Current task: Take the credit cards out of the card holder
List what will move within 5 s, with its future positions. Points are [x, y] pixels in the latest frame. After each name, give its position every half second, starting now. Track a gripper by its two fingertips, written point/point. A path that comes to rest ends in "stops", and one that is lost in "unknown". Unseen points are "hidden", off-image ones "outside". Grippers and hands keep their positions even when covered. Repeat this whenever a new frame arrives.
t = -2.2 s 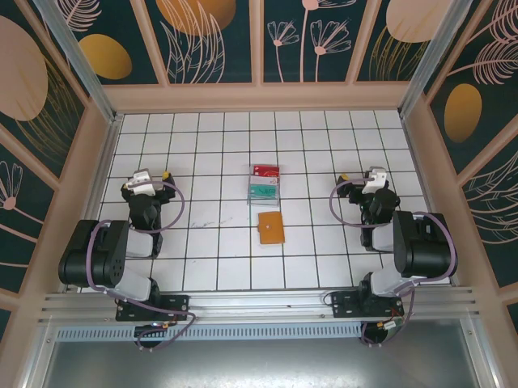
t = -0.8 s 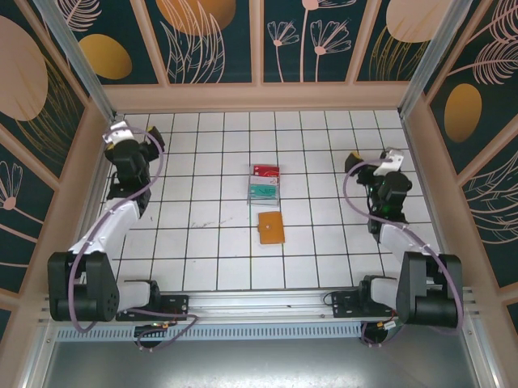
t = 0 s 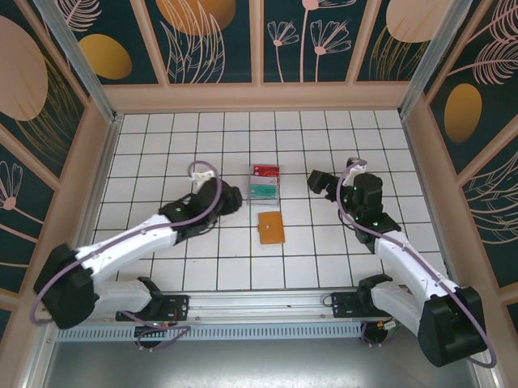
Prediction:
orange card holder: [271, 227] [271, 227] [271, 227] [272, 228] [268, 230] [267, 231] [265, 231] [263, 232] [261, 230] [259, 229] [258, 227]
robot's left gripper: [213, 198]/[234, 192] [257, 214]/[267, 214] [263, 221]/[273, 222] [267, 223]/[272, 224] [265, 225]/[266, 225] [258, 229]/[267, 230] [260, 229]/[261, 229] [256, 228]/[257, 228] [255, 227]/[256, 227] [243, 224]/[243, 224] [246, 216]/[247, 216]
robot's right gripper: [313, 172]/[335, 178] [303, 192]/[324, 198] [303, 192]/[325, 198] [304, 194]/[326, 200] [296, 202]/[318, 208] [294, 204]/[316, 209] [288, 208]/[310, 212] [275, 221]/[285, 224] [269, 222]/[269, 222] [270, 220]/[274, 221] [267, 213]/[280, 216]

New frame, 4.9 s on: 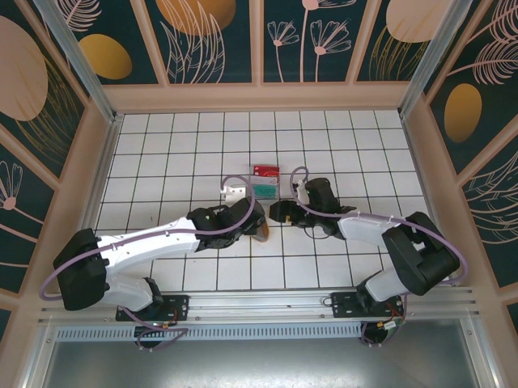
robot's left gripper: [246, 215]/[247, 215] [249, 214]/[250, 214] [247, 213]/[247, 213] [225, 223]/[226, 223] [236, 213]/[247, 212] [247, 223]/[256, 222] [248, 229]/[257, 228] [250, 230]/[259, 229] [256, 230]/[266, 229] [271, 222]/[280, 222] [261, 217]/[267, 217]
robot's right gripper: [269, 213]/[282, 216] [261, 210]/[275, 212] [270, 214]/[271, 214] [280, 220]/[281, 220] [282, 219]/[282, 219] [282, 219]/[282, 219] [282, 219]/[282, 219] [282, 219]/[282, 219] [281, 219]/[282, 219] [281, 219]/[282, 219] [286, 213]/[294, 216]

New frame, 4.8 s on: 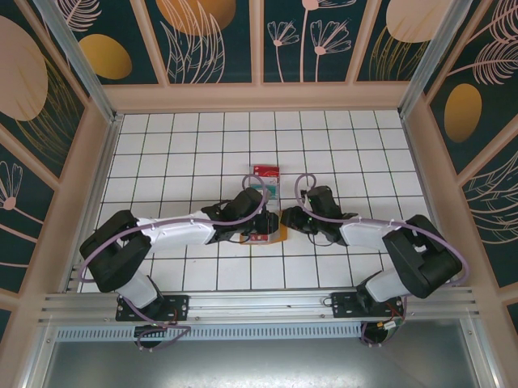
red credit card: [259, 228] [259, 228] [259, 228] [259, 228] [259, 228] [260, 228] [262, 228] [265, 228] [268, 220] [272, 200] [277, 179]
robot's left gripper: [270, 222]/[277, 222] [250, 219]/[253, 219] [249, 224]/[250, 224] [249, 227]/[250, 227] [248, 229]/[249, 229] [249, 228]/[249, 228] [249, 228]/[249, 228] [249, 228]/[249, 228] [249, 228]/[249, 228] [243, 227]/[249, 226] [222, 204]/[248, 199]
robot's right gripper: [282, 218]/[288, 220] [283, 211]/[290, 213] [268, 218]/[273, 219] [265, 226]/[269, 228] [265, 227]/[266, 227] [269, 226]/[269, 226] [269, 227]/[271, 228] [268, 227]/[268, 227] [280, 227]/[280, 227] [291, 213]/[291, 213] [283, 178]/[283, 178]

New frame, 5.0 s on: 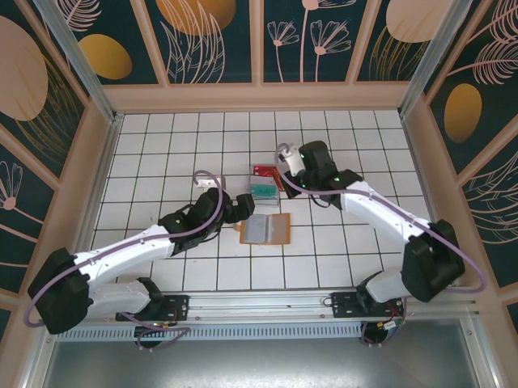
red credit card: [277, 179] [264, 170] hidden hidden hidden hidden [266, 169] stops
robot's left gripper: [222, 204]/[248, 199] [201, 209]/[228, 201] [194, 213]/[220, 203] [194, 213]/[219, 204] [194, 215]/[220, 206] [209, 214]/[233, 209] [238, 216]/[249, 215] [246, 226]/[256, 225] [248, 231]/[256, 230] [253, 231]/[263, 230] [263, 229]/[273, 229]
robot's right gripper: [283, 178]/[283, 178] [268, 170]/[268, 170] [268, 174]/[268, 174] [266, 168]/[268, 164] [269, 165]/[273, 159] [274, 162]/[282, 158] [287, 223]/[296, 222] [286, 228]/[292, 228] stops

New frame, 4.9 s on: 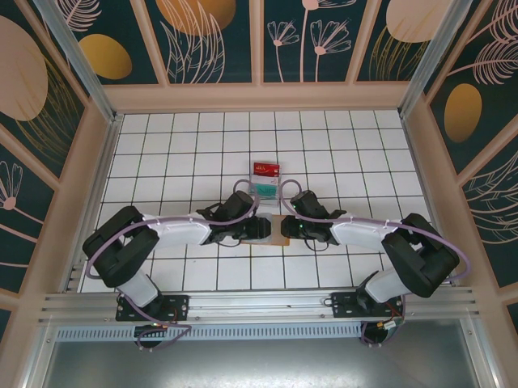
robot's left gripper: [259, 230]/[269, 230] [272, 227]/[282, 227] [254, 217]/[264, 216] [248, 225]/[259, 225] [248, 227]/[259, 226] [253, 227]/[267, 227] [250, 226]/[273, 226] [246, 225]/[257, 225] [245, 229]/[247, 230] stops
robot's right gripper: [284, 228]/[290, 229] [283, 228]/[289, 229] [283, 228]/[289, 229] [283, 228]/[289, 229] [283, 228]/[289, 229] [283, 228]/[289, 229] [283, 224]/[293, 225] [278, 214]/[286, 215] [266, 222]/[270, 223] [264, 228]/[267, 229] [267, 229]/[267, 229]

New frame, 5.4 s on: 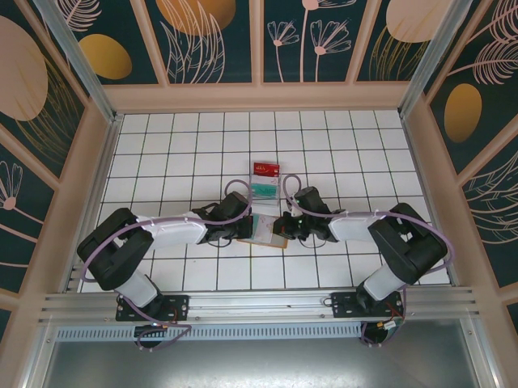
white credit card: [265, 229] [264, 228] [263, 228] [262, 228] [262, 228] [262, 228] [263, 228] [272, 228] [282, 207] hidden hidden
robot's left gripper: [249, 229]/[249, 229] [249, 228]/[250, 228] [251, 225]/[252, 225] [254, 227]/[255, 227] [252, 226]/[252, 226] [249, 226]/[250, 226] [250, 226]/[250, 226] [249, 226]/[250, 226] [247, 224]/[251, 224] [225, 197]/[252, 195] [205, 196]/[234, 195]
robot's right gripper: [273, 230]/[273, 230] [272, 229]/[274, 230] [271, 229]/[272, 230] [270, 230]/[270, 230] [269, 229]/[269, 229] [270, 229]/[270, 229] [269, 227]/[272, 228] [277, 227]/[277, 227] [289, 213]/[289, 213] [283, 179]/[284, 179] [268, 175]/[268, 175]

